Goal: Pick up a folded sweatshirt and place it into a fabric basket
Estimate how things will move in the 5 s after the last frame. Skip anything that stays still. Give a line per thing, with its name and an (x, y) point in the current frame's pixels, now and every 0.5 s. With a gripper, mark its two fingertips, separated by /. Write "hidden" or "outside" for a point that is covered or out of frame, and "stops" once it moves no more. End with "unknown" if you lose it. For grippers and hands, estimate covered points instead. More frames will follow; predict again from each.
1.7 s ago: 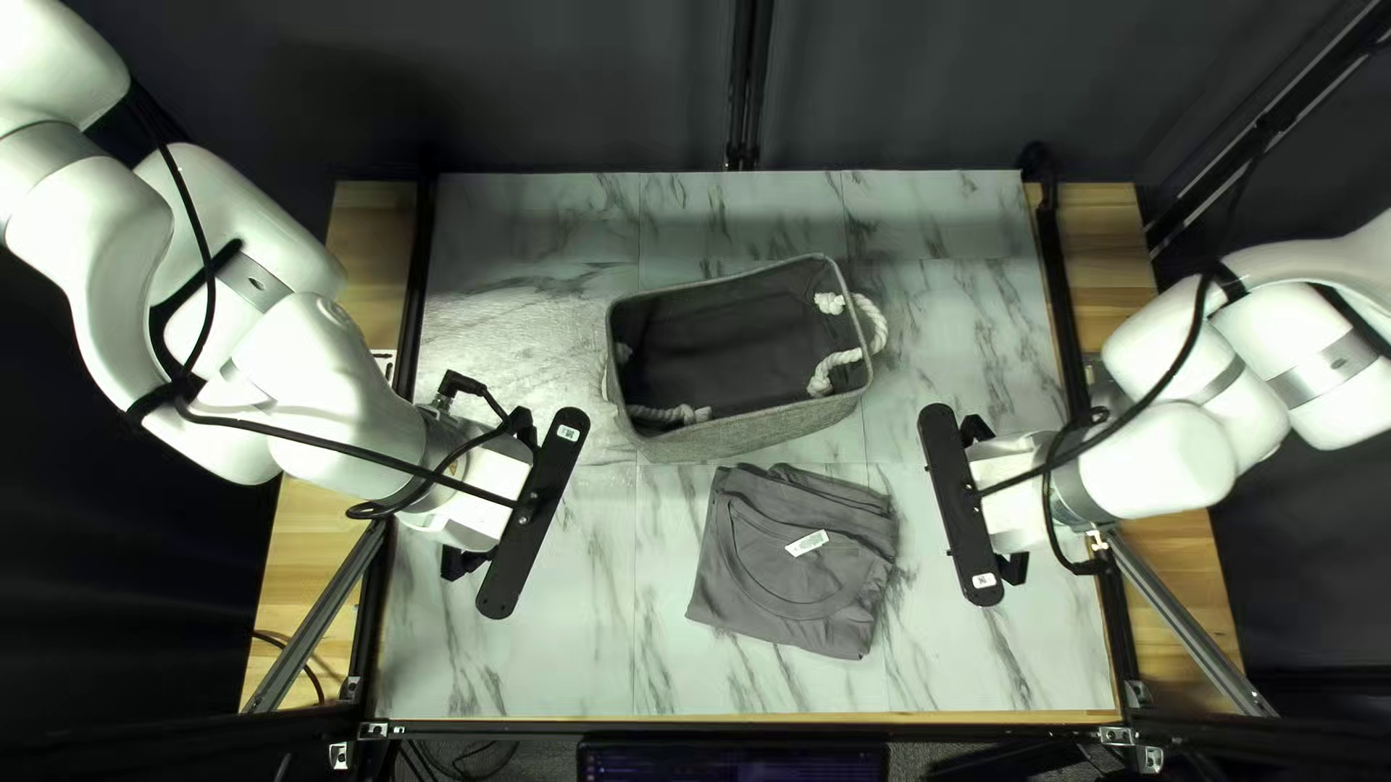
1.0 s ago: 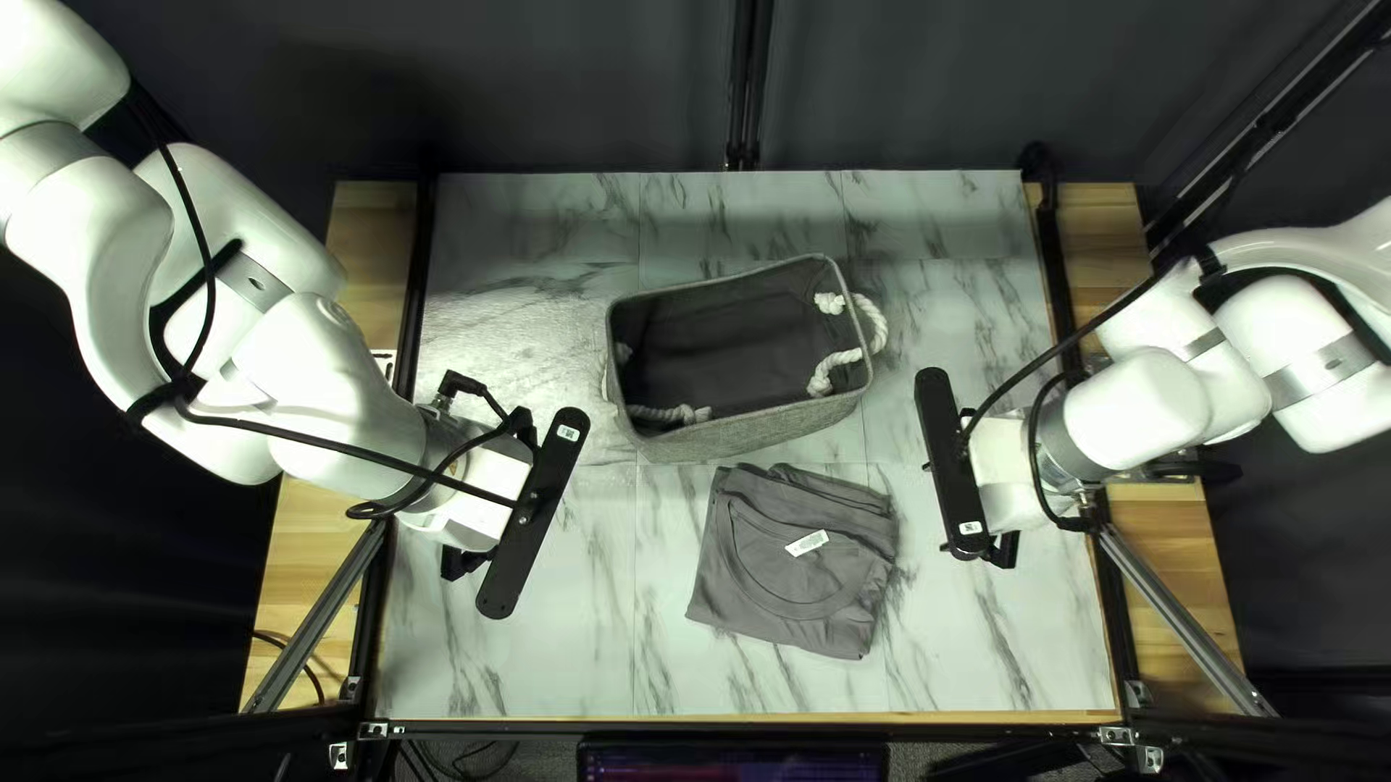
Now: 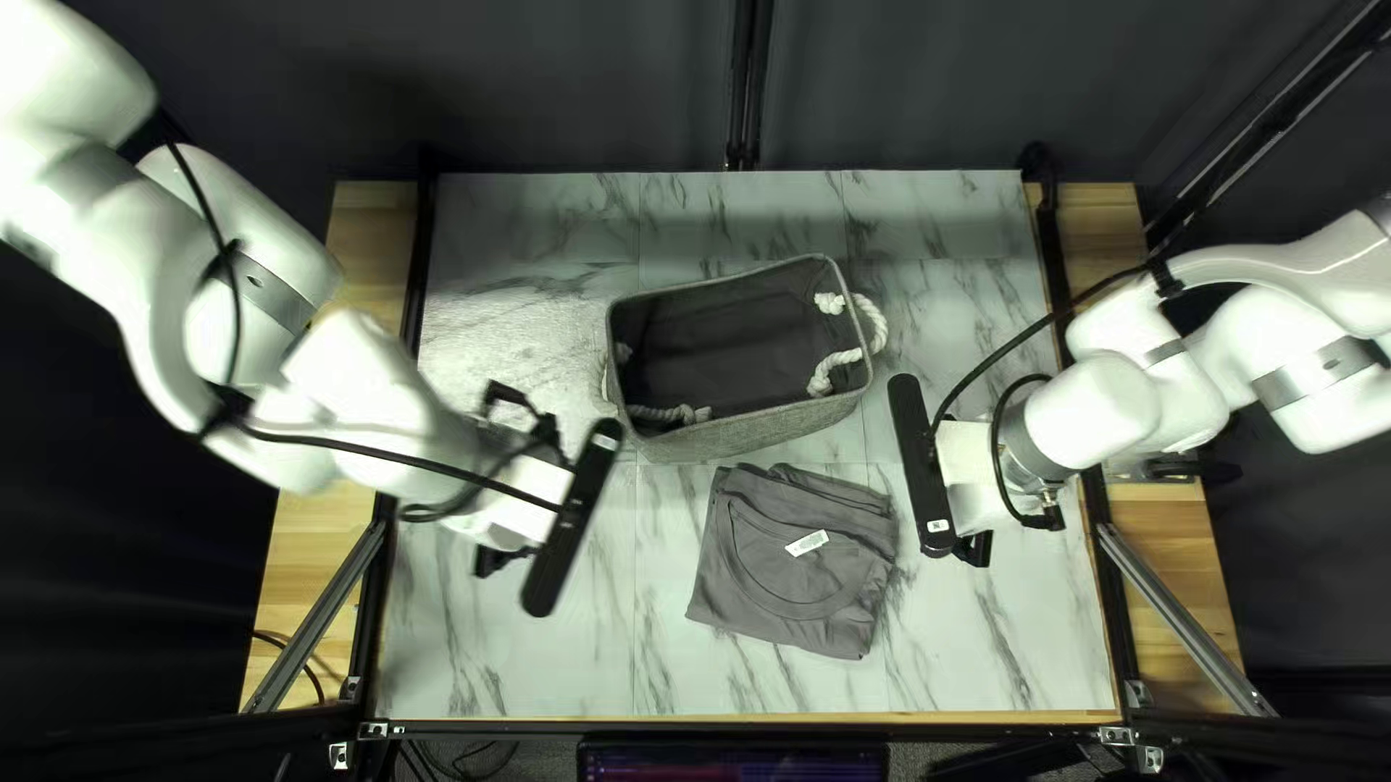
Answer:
left gripper: (537, 554)/(583, 456) (589, 549)/(652, 472) (628, 548)/(706, 490) (637, 543)/(716, 491) (650, 534)/(725, 482) (664, 526)/(740, 477) (680, 519)/(759, 474) (693, 516)/(773, 476) (692, 518)/(770, 477) (687, 524)/(765, 482) (685, 528)/(762, 484)
right gripper: (924, 547)/(902, 465) (918, 556)/(897, 475) (914, 566)/(895, 486) (918, 585)/(900, 505) (918, 595)/(901, 515) (917, 588)/(900, 509) (909, 582)/(892, 504) (896, 580)/(878, 502) (889, 572)/(870, 496) (882, 568)/(863, 495) (874, 553)/(863, 507)

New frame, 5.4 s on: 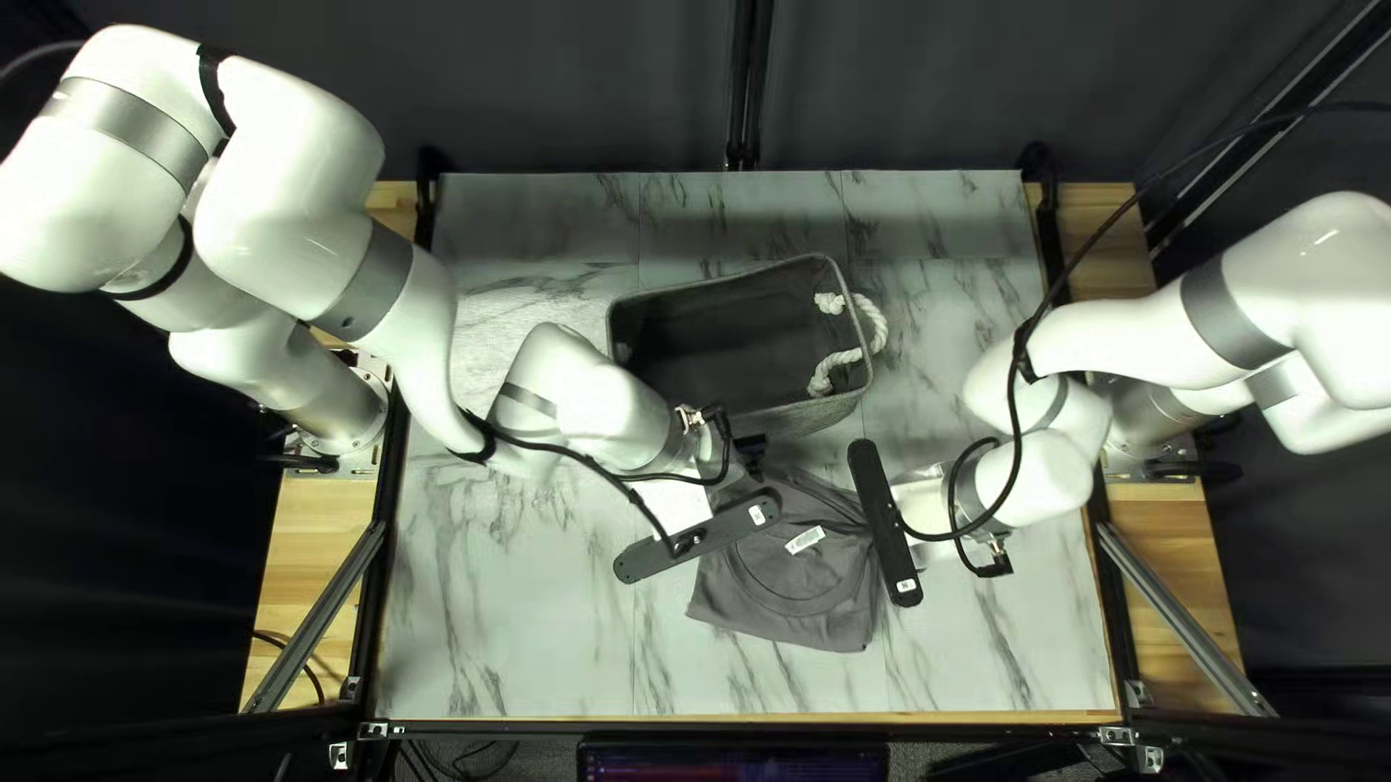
folded gray sweatshirt: (791, 554) (790, 556) (791, 556) (791, 556) (791, 557) (791, 558) (791, 560) (785, 506) (773, 428) (748, 357) (737, 328)
left gripper: (685, 528)/(761, 482) (700, 529)/(775, 486) (711, 530)/(785, 489) (716, 522)/(789, 482) (731, 514)/(784, 485) (751, 507)/(764, 501) (743, 519)/(754, 512) (731, 463)/(742, 457) (713, 381)/(724, 374) (691, 310)/(701, 303) (677, 274)/(686, 265)
right gripper: (869, 532)/(867, 521) (868, 535)/(866, 524) (870, 537)/(868, 526) (872, 539)/(869, 528) (872, 539)/(869, 528) (872, 540)/(870, 529) (873, 548)/(871, 537) (862, 492)/(860, 481) (826, 390)/(824, 379) (803, 310)/(801, 299) (786, 263)/(784, 252)

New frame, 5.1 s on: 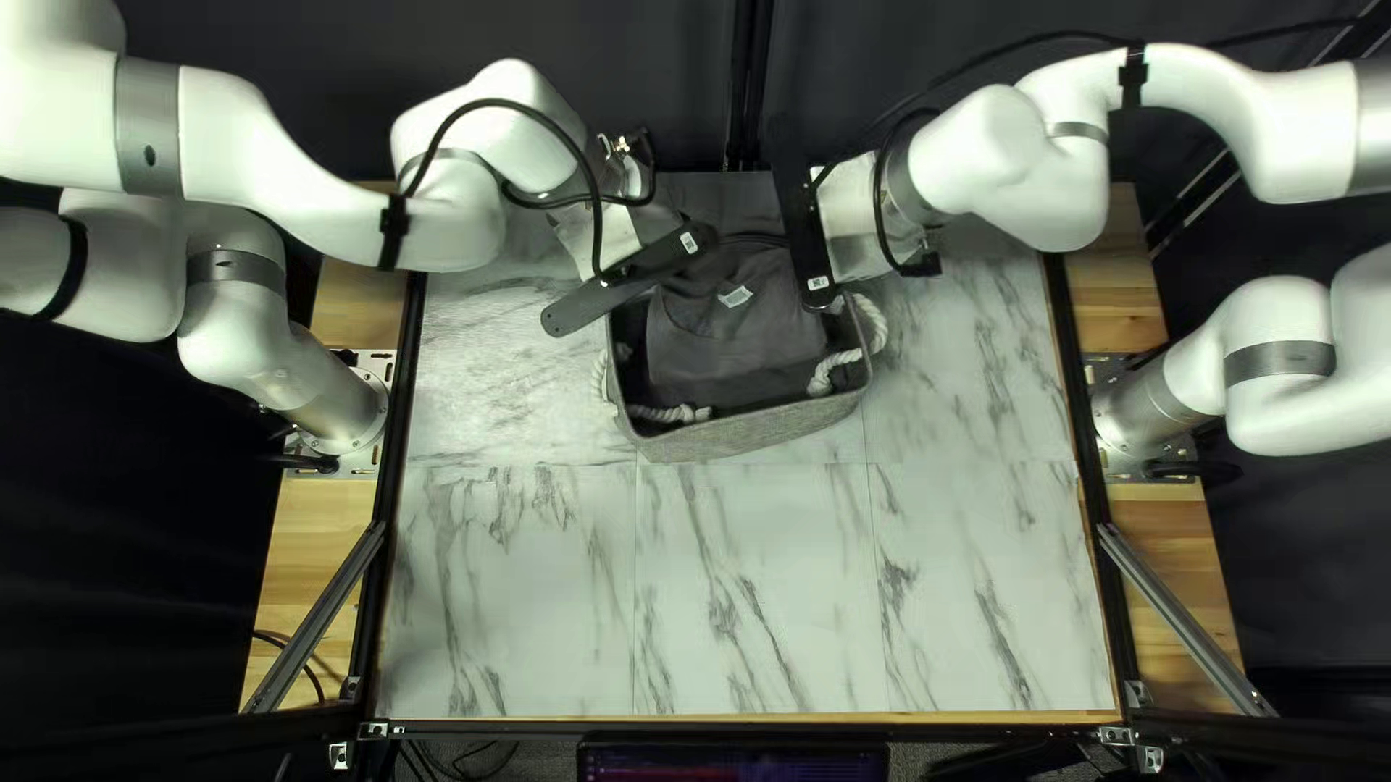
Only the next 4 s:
folded gray sweatshirt: (735, 321) (735, 333) (735, 345) (735, 357) stops
left gripper: (674, 265)/(682, 256) (677, 295)/(686, 287) (680, 326)/(689, 317) (690, 349)/(698, 340) (684, 358)/(711, 335) (661, 379)/(722, 324) (624, 362)/(692, 294) (566, 305)/(635, 238) (507, 248)/(579, 181)
right gripper: (782, 252)/(780, 241) (787, 279)/(785, 268) (791, 306)/(789, 295) (786, 322)/(784, 311) (776, 330)/(769, 298) (791, 348)/(775, 276) (834, 342)/(817, 264) (874, 327)/(859, 249) (915, 313)/(902, 235)

